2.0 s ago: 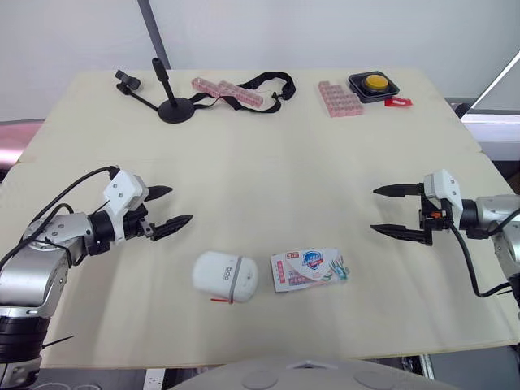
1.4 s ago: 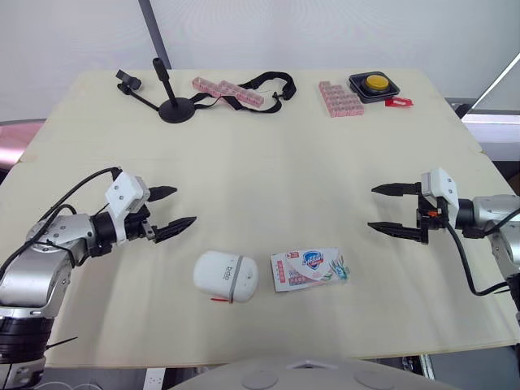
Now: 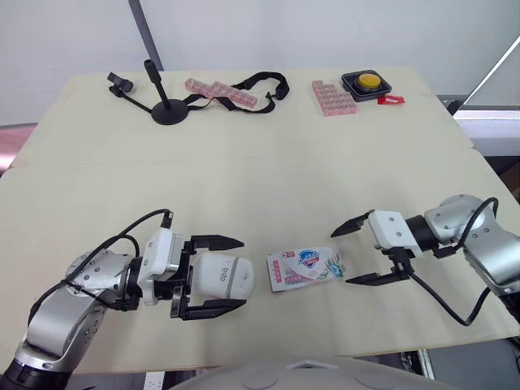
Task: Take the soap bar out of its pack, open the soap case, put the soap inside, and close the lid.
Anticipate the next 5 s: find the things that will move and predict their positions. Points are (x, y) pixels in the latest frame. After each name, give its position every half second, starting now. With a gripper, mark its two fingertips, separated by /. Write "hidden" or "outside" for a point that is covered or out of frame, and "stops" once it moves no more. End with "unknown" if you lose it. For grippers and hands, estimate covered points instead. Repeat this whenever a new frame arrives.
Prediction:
printed soap carton: (308, 269) (308, 269) (308, 269) (305, 268) (302, 269) (308, 255) (320, 244) (347, 222) (378, 198) (409, 173) (411, 177)
left gripper: (245, 245)/(247, 301) (244, 250)/(245, 310) (243, 249)/(245, 307) (242, 245)/(245, 302) (243, 246)/(247, 302) (242, 247)/(245, 304) (236, 242)/(239, 294) (232, 237)/(236, 288) (229, 232)/(233, 282) (225, 227)/(230, 276) (222, 232)/(223, 280)
right gripper: (330, 236)/(345, 281) (326, 241)/(339, 285) (325, 245)/(334, 280) (325, 245)/(332, 278) (327, 248)/(331, 269) (332, 231)/(337, 251) (345, 220)/(348, 241) (373, 206)/(372, 224) (406, 192)/(399, 204) (439, 178)/(426, 185) (408, 188)/(401, 207)

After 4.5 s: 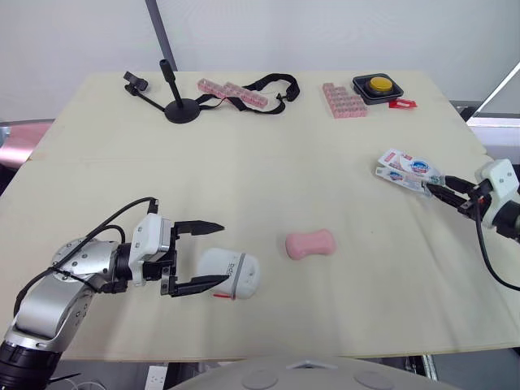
printed soap carton: (409, 173) (411, 177) (412, 180) stops
white soap case body: (220, 272) (220, 272) (220, 272) (220, 272) (220, 271) (220, 272) (219, 274) (219, 275) (224, 241) (230, 207) (239, 184)
white soap case lid: (248, 277) (248, 277) (248, 277) (248, 277) (247, 276) (249, 276) (249, 277) (249, 278) (254, 240) (260, 204) (268, 177)
left gripper: (225, 227)/(230, 276) (222, 232)/(223, 280) (219, 236)/(217, 284) (215, 240)/(210, 288) (225, 244)/(218, 291) (233, 248)/(224, 295) (231, 252)/(222, 298) (229, 253)/(219, 299) (230, 220)/(228, 262) (233, 188)/(237, 227) (239, 165)/(248, 203)
right gripper: (439, 178)/(426, 185) (408, 188)/(401, 207) (378, 197)/(377, 229) (348, 207)/(353, 250) (340, 203)/(345, 247) (337, 201)/(341, 245) (337, 202)/(341, 245) (336, 203)/(340, 246) (329, 189)/(331, 225) (316, 177)/(313, 205) (282, 177)/(271, 187)

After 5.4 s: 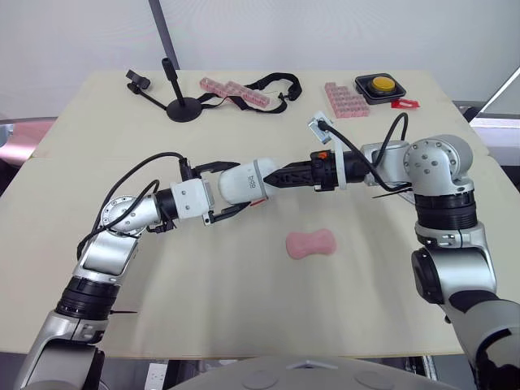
white soap case body: (241, 184) (242, 184) (244, 186) (243, 190) (242, 192) (242, 193) (243, 193) (242, 196) (238, 201) (232, 215) (226, 218)
white soap case lid: (270, 176) (271, 178) (280, 178) (319, 178) (364, 192) (364, 189) (359, 184) stops
grey ribbed soap tray: hidden hidden hidden (250, 189) (248, 191) (248, 192) (249, 193) (249, 196) (245, 201) (241, 215) (238, 221)
left gripper: (241, 164)/(251, 202) (242, 166)/(252, 203) (242, 168)/(252, 206) (240, 172)/(249, 209) (238, 175)/(248, 212) (239, 175)/(248, 213) (240, 177)/(249, 214) (239, 180)/(248, 216) (238, 184)/(243, 220) (236, 197)/(234, 233) (232, 201)/(226, 236)
right gripper: (272, 177)/(263, 180) (273, 177)/(264, 179) (282, 176)/(274, 179) (322, 175)/(314, 179) (369, 184)/(359, 198) (371, 180)/(360, 194) (364, 172)/(350, 192) (362, 168)/(355, 197) (366, 228)/(375, 275) (361, 220)/(368, 266) (358, 215)/(364, 261)

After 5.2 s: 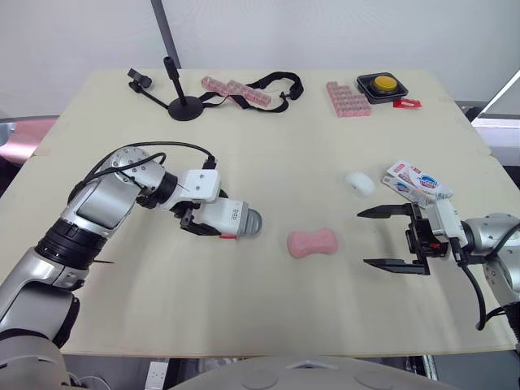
white soap case body: (223, 217) (214, 216) (198, 215) (192, 215) (190, 217) (187, 218) (184, 219) stops
grey ribbed soap tray: (238, 221) (249, 225) (253, 228) (253, 228) (253, 228) (253, 228) (251, 229) (248, 229) stops
left gripper: (230, 200)/(223, 234) (221, 199)/(211, 233) (205, 198)/(195, 232) (202, 198)/(195, 233) (205, 198)/(202, 237) (208, 198)/(209, 241) (207, 204)/(211, 248) (200, 211)/(206, 254) (182, 204)/(187, 245) (184, 206)/(188, 249) (191, 211)/(195, 255)
right gripper: (357, 214)/(362, 260) (357, 224)/(364, 270) (357, 226)/(363, 272) (356, 223)/(363, 268) (355, 221)/(361, 264) (355, 218)/(360, 261) (347, 217)/(352, 260) (335, 216)/(340, 260) (318, 217)/(324, 261) (310, 217)/(316, 259) (304, 217)/(309, 257)

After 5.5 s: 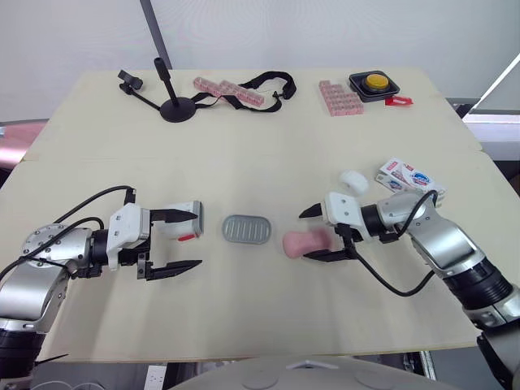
pink soap bar: (310, 244) (310, 244) (310, 244) (308, 243) (287, 229) (257, 214) (247, 223) (244, 225) stops
left gripper: (198, 216)/(202, 261) (196, 225)/(201, 268) (197, 225)/(206, 268) (199, 225)/(208, 268) (193, 221)/(202, 264) (186, 215)/(194, 256) (185, 210)/(195, 251) (187, 212)/(198, 253) (188, 212)/(199, 253) (178, 209)/(189, 249) (161, 204)/(169, 242)
right gripper: (298, 217)/(303, 255) (296, 219)/(301, 258) (292, 224)/(300, 263) (296, 228)/(300, 257) (278, 217)/(279, 241) (251, 203)/(249, 226) (241, 212)/(240, 234) (238, 212)/(236, 238) (246, 199)/(241, 235) (283, 195)/(279, 234) (324, 213)/(325, 256)

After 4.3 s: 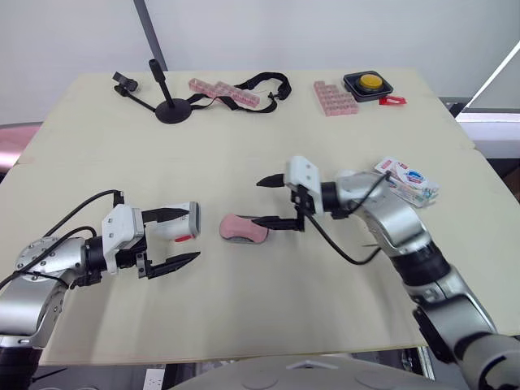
white soap case body: (180, 220) (180, 220) (180, 220) (181, 220) (183, 219) (185, 218) (187, 218) (190, 230) (193, 241) stops
left gripper: (190, 211)/(201, 253) (161, 206)/(171, 244) (161, 202)/(166, 239) (162, 199)/(164, 236) (170, 200)/(172, 237) (178, 201)/(179, 237) (184, 202)/(186, 239) (187, 212)/(187, 250) (191, 222)/(188, 261) (191, 224)/(188, 263) (191, 226)/(189, 265)
right gripper: (256, 184)/(250, 220) (323, 211)/(323, 254) (327, 215)/(328, 259) (330, 219)/(331, 262) (328, 218)/(330, 262) (327, 218)/(329, 261) (326, 218)/(327, 261) (302, 210)/(301, 252) (278, 203)/(275, 244) (253, 205)/(249, 241) (248, 210)/(244, 246)

